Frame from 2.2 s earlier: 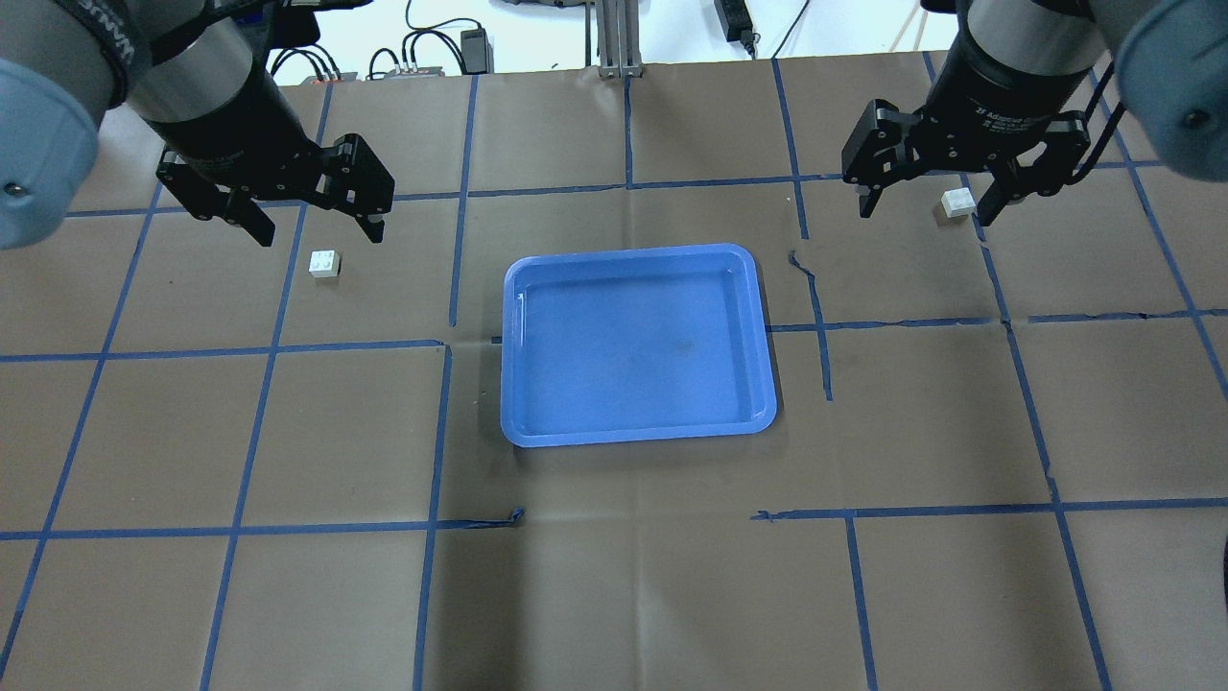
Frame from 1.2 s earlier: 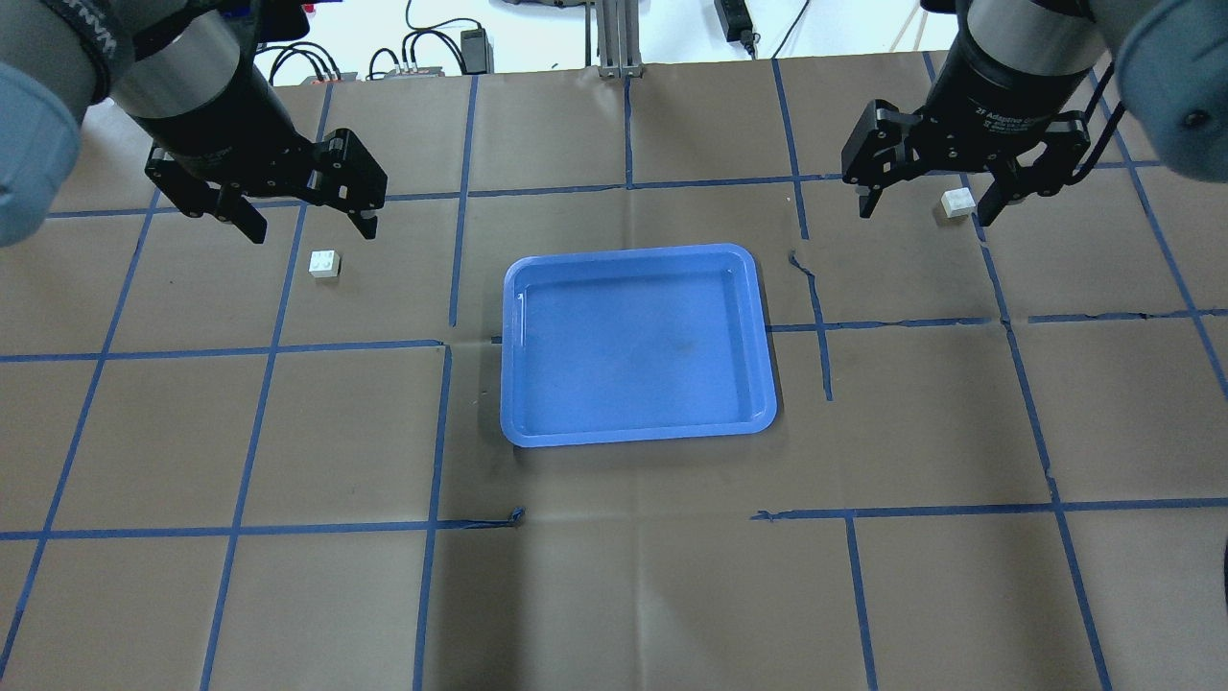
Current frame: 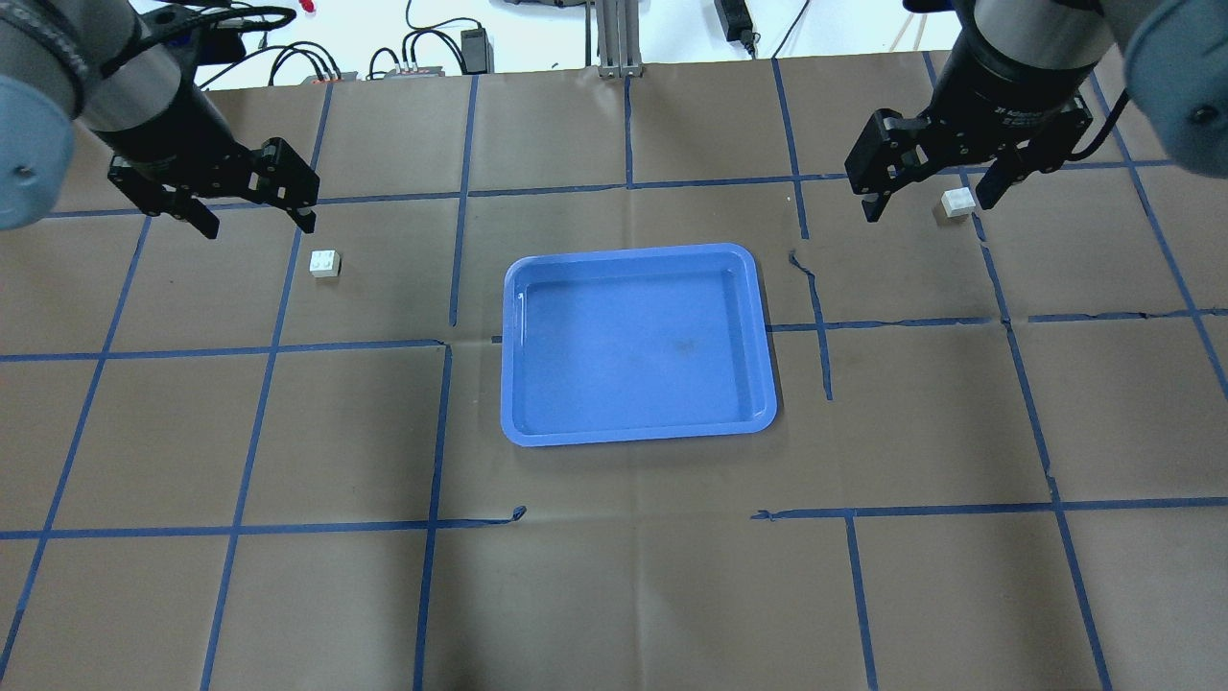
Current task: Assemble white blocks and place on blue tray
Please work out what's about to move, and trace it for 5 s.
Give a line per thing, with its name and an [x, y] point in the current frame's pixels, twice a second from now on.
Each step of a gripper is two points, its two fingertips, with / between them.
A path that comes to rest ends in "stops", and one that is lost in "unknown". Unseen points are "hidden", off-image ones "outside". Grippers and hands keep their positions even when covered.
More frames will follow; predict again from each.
white block: [324, 265] [324, 265] [324, 265] [327, 265] [324, 264] [343, 255] [404, 247] hidden hidden hidden hidden
robot's left gripper: [252, 215]/[328, 209] [293, 224]/[357, 220] [305, 247]/[363, 245] [315, 253]/[357, 255] [316, 256]/[342, 257] [343, 243]/[365, 248] [444, 235]/[461, 250] [557, 271]/[566, 293] [604, 324]/[607, 347] [622, 346]/[623, 372] [618, 328]/[620, 389]
robot's right gripper: [875, 216]/[975, 195] [923, 222]/[997, 173] [1000, 203]/[1024, 135] [1067, 142]/[1050, 73] [1077, 84]/[1041, 25] [1046, 118]/[1016, 62] [1000, 162]/[978, 110] [979, 201]/[960, 151] [973, 217]/[953, 168] [973, 218]/[953, 171] [964, 210]/[953, 182]

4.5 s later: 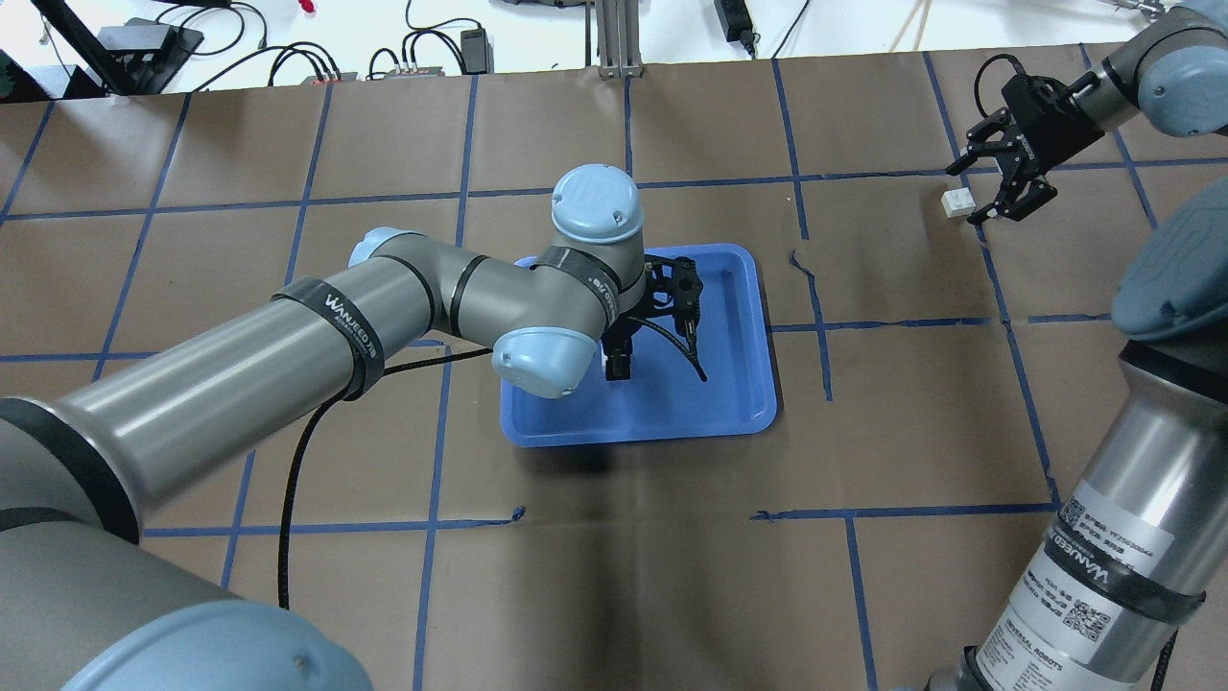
white block: [957, 202] [957, 197] [957, 192] [953, 187] [937, 182] [902, 193] [820, 241] [726, 285] [674, 313] [660, 328] [649, 341]
robot's left gripper: [622, 346]/[623, 374] [618, 326]/[620, 388] [585, 276]/[591, 352] [457, 230]/[500, 308] [283, 203]/[377, 232] [244, 211]/[349, 211] [258, 221]/[362, 213] [250, 217]/[355, 210] stops
robot's right gripper: [973, 218]/[954, 171] [964, 210]/[953, 182] [963, 203]/[955, 184] [970, 185]/[962, 166] [951, 177]/[942, 157] [892, 221]/[884, 199] [805, 266]/[801, 243] [717, 299]/[718, 275] [669, 330]/[672, 306] [652, 345]/[655, 322] [647, 353]/[650, 330]

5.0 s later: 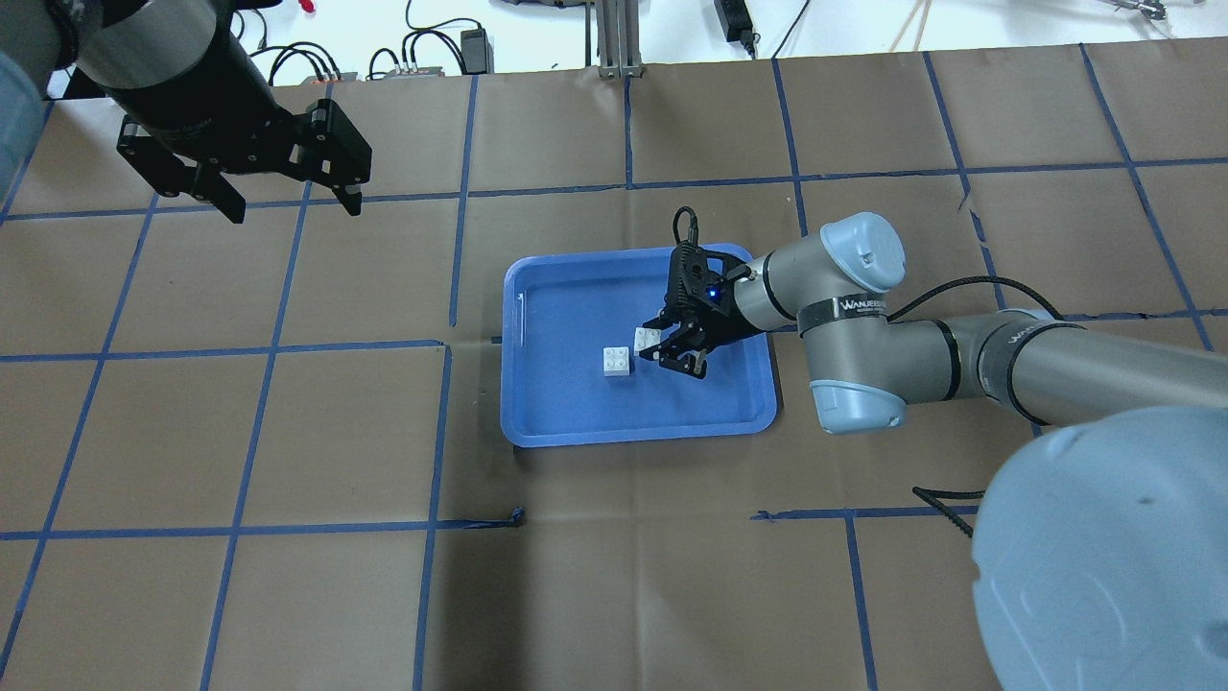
white block: [649, 342] [649, 348] [648, 353] [643, 357] [637, 362] stops
robot's left gripper: [247, 213]/[353, 205] [248, 215]/[354, 207] [249, 217]/[355, 210] [248, 222]/[354, 214] [246, 225]/[353, 217] [246, 225]/[353, 217] [246, 225]/[352, 217] [244, 225]/[351, 217] [248, 228]/[354, 218] [258, 235]/[362, 225] [261, 234]/[365, 222]
robot's right gripper: [647, 353]/[650, 330] [648, 364]/[651, 340] [648, 365]/[650, 342] [647, 366]/[649, 342] [638, 373]/[639, 350] stops

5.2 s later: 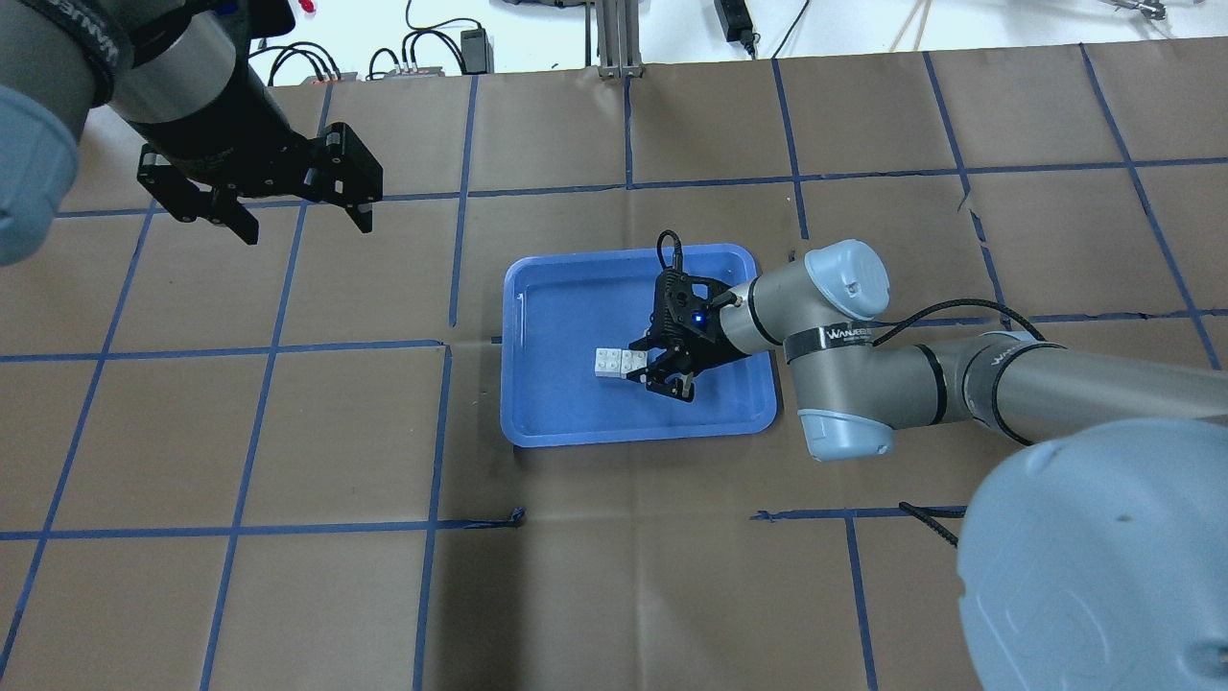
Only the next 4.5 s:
robot's right gripper: [634, 376]/[636, 349] [635, 377]/[637, 347] [639, 363]/[649, 309] [672, 322]/[687, 262] [755, 293]/[785, 240] [812, 253]/[878, 218] [869, 216]/[963, 195] [908, 200]/[1015, 190] [891, 204]/[1003, 206] [879, 211]/[991, 214]

